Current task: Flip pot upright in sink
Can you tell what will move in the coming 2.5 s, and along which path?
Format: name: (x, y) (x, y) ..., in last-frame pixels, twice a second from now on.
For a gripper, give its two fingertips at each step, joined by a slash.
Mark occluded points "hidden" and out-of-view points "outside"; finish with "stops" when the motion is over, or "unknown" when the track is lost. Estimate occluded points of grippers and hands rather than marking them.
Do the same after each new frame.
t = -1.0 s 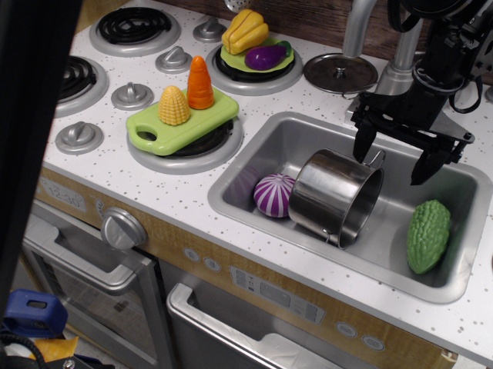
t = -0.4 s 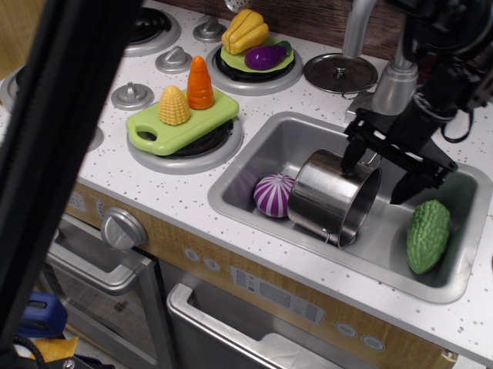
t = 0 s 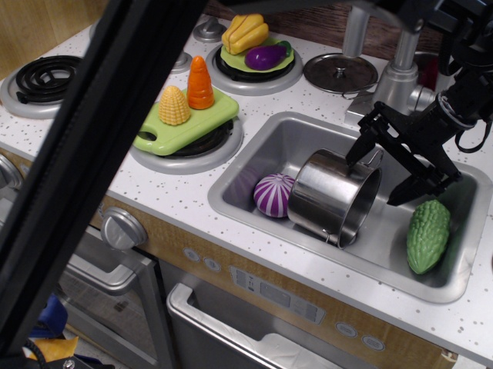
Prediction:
stainless steel pot: (334, 198) (333, 199) (330, 200) (333, 200) (371, 222) (362, 218)
black robot gripper: (348, 165)/(390, 204) (335, 160)/(372, 198) (319, 165)/(352, 198) (314, 168)/(338, 183) (317, 202)/(331, 208) (308, 203)/(322, 208)

